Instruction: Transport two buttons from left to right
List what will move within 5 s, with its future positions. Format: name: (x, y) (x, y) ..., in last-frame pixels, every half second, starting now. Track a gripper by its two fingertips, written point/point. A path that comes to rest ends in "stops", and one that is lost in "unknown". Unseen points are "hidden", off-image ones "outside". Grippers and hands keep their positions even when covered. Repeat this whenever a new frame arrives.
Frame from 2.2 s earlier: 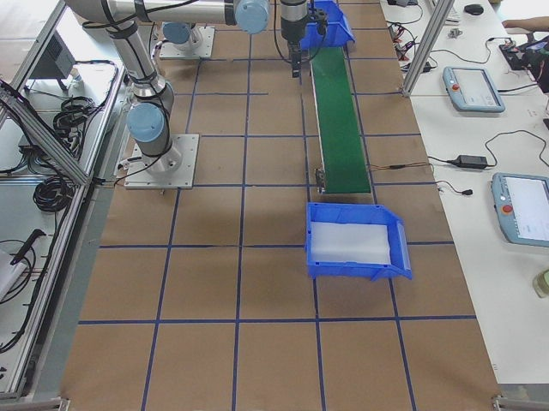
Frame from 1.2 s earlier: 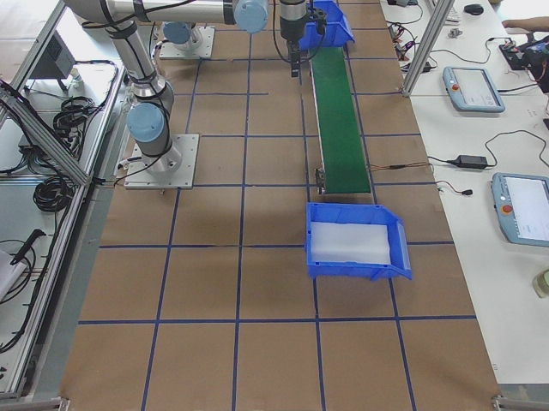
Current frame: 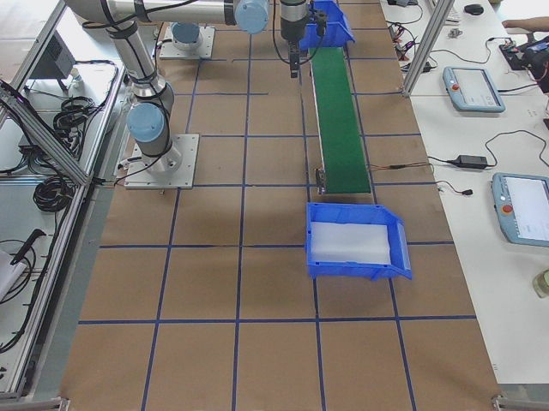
red-capped push button: hidden hidden hidden hidden hidden hidden hidden hidden hidden (329, 8) (332, 19)
robot's left gripper: outside (330, 2)/(330, 10) (327, 13)/(327, 19) (325, 20)/(326, 27) (325, 25)/(325, 32) (324, 27)/(325, 32) (325, 26)/(325, 30) (325, 15)/(326, 20) outside/(320, 3) (323, 2)/(324, 8) (329, 18)/(331, 24)

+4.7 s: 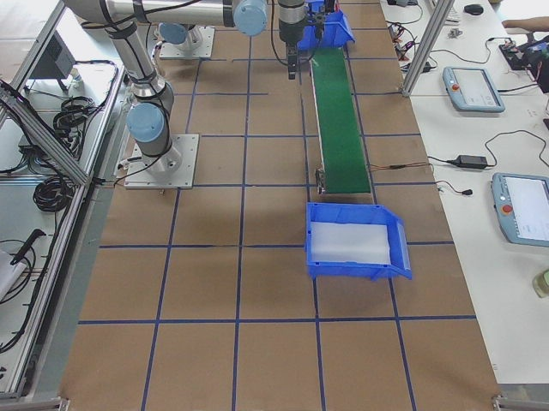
red-capped push button: (329, 8) (334, 27) (338, 42) (339, 50) (339, 55) (339, 59) (339, 62) (339, 64) (340, 66) (340, 69) (340, 71)
robot's left gripper: (325, 7)/(326, 13) (332, 27)/(334, 33) (336, 40)/(337, 46) (338, 49)/(340, 54) (336, 52)/(337, 57) (335, 49)/(337, 57) (339, 28)/(342, 38) (340, 4)/(340, 13) outside/(337, 7) stops

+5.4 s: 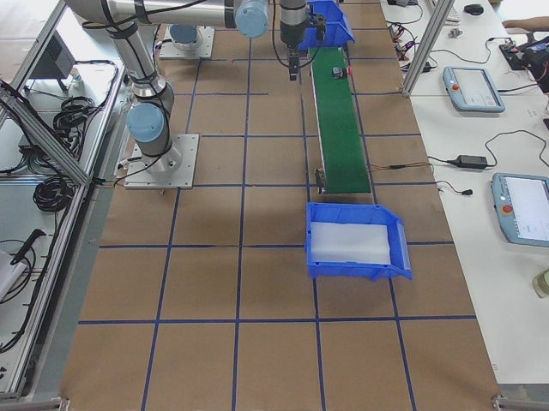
red-capped push button: (341, 73) (341, 75) (342, 77) (342, 79) (342, 81) (343, 84) (343, 86) (344, 89) (344, 91) (345, 94) (345, 96)
robot's left gripper: outside/(340, 2) outside/(342, 1) outside/(343, 1) (326, 1)/(341, 6) (317, 9)/(334, 13) (315, 13)/(332, 15) (316, 18)/(333, 20) (315, 23)/(332, 25) (313, 26)/(330, 27) (313, 27)/(331, 28) (314, 30)/(331, 31)
robot's right gripper: (292, 63)/(293, 80) (295, 67)/(297, 84) (308, 72)/(310, 89) (316, 73)/(318, 90) (321, 77)/(323, 94) (326, 75)/(328, 91) (332, 76)/(333, 92) (338, 77)/(339, 93) (345, 79)/(346, 95) (345, 84)/(346, 99) (344, 86)/(346, 101)

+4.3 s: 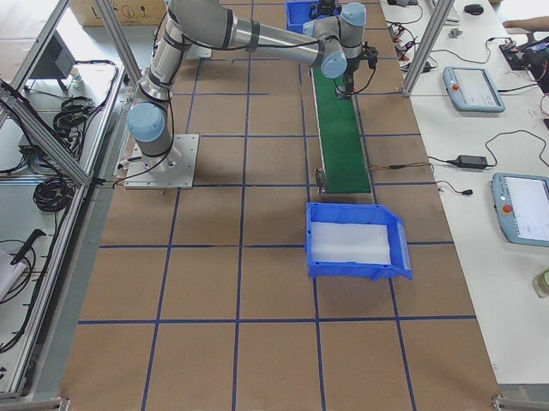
red-capped push button: (345, 92) (345, 95) (345, 98) (346, 100) (348, 105) (351, 110) (350, 127) (344, 158) (339, 190) (340, 214) (351, 229)
robot's left gripper: (313, 26)/(331, 27) (314, 29)/(331, 30) (314, 31)/(331, 33) (314, 32)/(332, 33) (315, 33)/(332, 34) (316, 33)/(332, 34) (319, 36)/(329, 37) (320, 35)/(329, 36) (323, 30)/(332, 31) (325, 21)/(334, 21) (331, 8)/(341, 7)
robot's right gripper: (345, 82)/(347, 98) (345, 85)/(346, 100) (344, 87)/(346, 102) (344, 89)/(345, 105) (345, 96)/(346, 105) (348, 101)/(349, 108) (352, 123)/(355, 131) (348, 165)/(352, 173) (339, 190)/(342, 200) (335, 212)/(337, 223) (351, 229)/(353, 240)

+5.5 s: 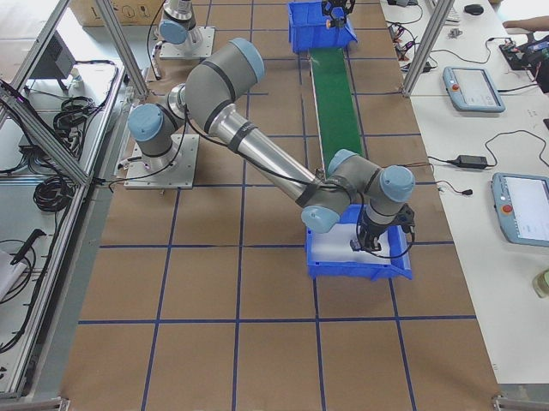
yellow-capped push button: (335, 23) (330, 43) (328, 56) (328, 58) (328, 60) (328, 63) (329, 64) hidden hidden hidden (330, 73)
robot's left gripper: (334, 22)/(344, 21) (330, 45)/(340, 46) (329, 50)/(341, 51) (332, 44)/(349, 43) (331, 20)/(349, 20) outside outside outside outside/(319, 0) outside/(311, 2) outside
robot's right gripper: (362, 238)/(364, 248) (365, 236)/(367, 246) (364, 238)/(366, 249) (363, 238)/(366, 250) (360, 232)/(366, 257) (361, 221)/(368, 247) (371, 195)/(380, 221) (382, 146)/(396, 167) (379, 105)/(395, 122) (363, 77)/(378, 92) (332, 66)/(347, 80)

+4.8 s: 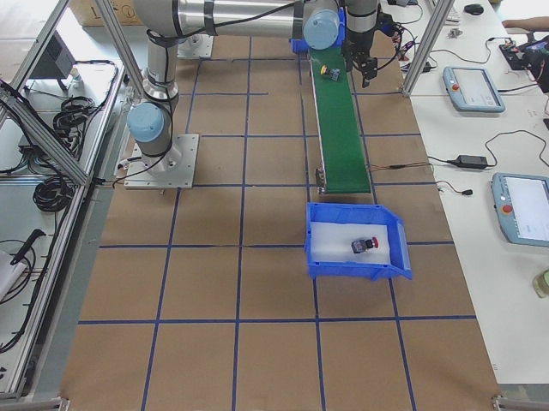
yellow-capped push button: (330, 73) (330, 75) (331, 77) (331, 80) (331, 82) (332, 85) (332, 87) (332, 90) (333, 92) (333, 95) (334, 97)
robot's left gripper: outside/(307, 0) outside stops
robot's right gripper: (341, 68)/(356, 83) (325, 61)/(334, 77) (321, 67)/(327, 84) (322, 74)/(327, 91) (329, 84)/(332, 100) (338, 85)/(340, 102) (344, 84)/(346, 100) (345, 81)/(346, 97) (347, 81)/(346, 96) (347, 84)/(345, 99) (346, 86)/(345, 101)

